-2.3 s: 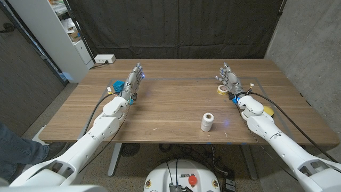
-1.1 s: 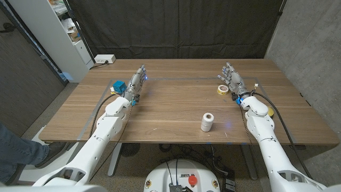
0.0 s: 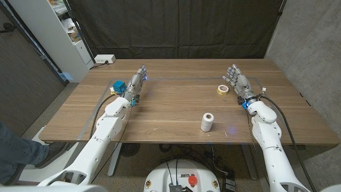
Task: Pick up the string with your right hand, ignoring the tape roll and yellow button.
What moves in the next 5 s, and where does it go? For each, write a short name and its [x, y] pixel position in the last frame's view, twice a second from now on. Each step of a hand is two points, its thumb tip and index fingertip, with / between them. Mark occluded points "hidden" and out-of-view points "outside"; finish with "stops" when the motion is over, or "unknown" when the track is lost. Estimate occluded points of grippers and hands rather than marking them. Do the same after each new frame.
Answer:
left robot hand: [141, 69]/[143, 65] [139, 70]/[142, 65] [140, 70]/[143, 66] [141, 71]/[144, 67] [141, 71]/[145, 67] [142, 71]/[146, 67] [143, 71]/[147, 67] [144, 71]/[148, 67] stops
right robot hand: [223, 77]/[233, 64] [225, 77]/[235, 65] [226, 79]/[237, 66] [227, 79]/[238, 68] [228, 80]/[239, 69] [229, 82]/[240, 72] [229, 83]/[240, 74] [229, 85]/[240, 76] [229, 86]/[240, 78] [230, 88]/[239, 81] [230, 91]/[239, 83]

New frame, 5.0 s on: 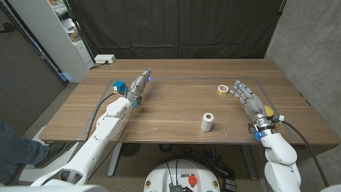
left robot hand: [147, 71]/[150, 68] [147, 71]/[151, 67] [148, 70]/[151, 67] [148, 70]/[152, 66] [149, 70]/[153, 65] [149, 69]/[153, 65] [150, 68]/[154, 64] [151, 68]/[155, 63] [152, 67]/[156, 63] stops
right robot hand: [230, 91]/[239, 83] [230, 93]/[238, 85] [228, 95]/[236, 87] [227, 98]/[234, 90] [227, 100]/[233, 93] [226, 102]/[232, 95] [225, 103]/[231, 95] [224, 105]/[229, 95] [220, 110]/[226, 97] [216, 113]/[223, 98] [212, 116]/[222, 98]

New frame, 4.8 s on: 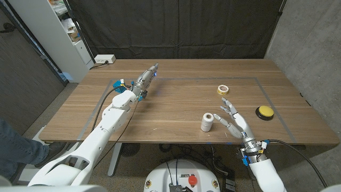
right robot hand: [214, 115]/[222, 98] [209, 118]/[220, 98] [207, 121]/[219, 100] [205, 123]/[217, 101] [204, 124]/[216, 103] [203, 125]/[215, 104] [202, 125]/[214, 105] [201, 125]/[213, 105] [200, 125]/[211, 105] stops

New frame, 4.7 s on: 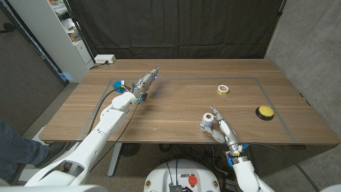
white spool of string: [207, 122] [207, 122] [207, 122] [207, 122] [208, 122] [208, 123] [208, 124] [210, 122] [211, 120] [212, 118] [213, 116]
right robot hand: [200, 124]/[210, 106] [200, 123]/[210, 107] [200, 122]/[209, 108] [200, 122]/[207, 110] [202, 122]/[207, 113] [201, 122]/[208, 115] [201, 123]/[209, 116] [203, 121]/[210, 114] [204, 119]/[212, 112] [205, 116]/[214, 110] [206, 114]/[214, 108]

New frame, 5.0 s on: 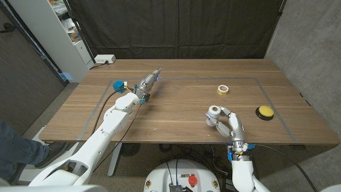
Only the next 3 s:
white spool of string: [213, 116] [214, 113] [215, 110] [216, 108] [217, 105] [219, 102] [221, 99]
right robot hand: [206, 114]/[214, 108] [206, 111]/[215, 105] [207, 108]/[217, 102] [208, 106]/[218, 100] [210, 103]/[220, 97] [211, 99]/[222, 94] [212, 96]/[223, 91]

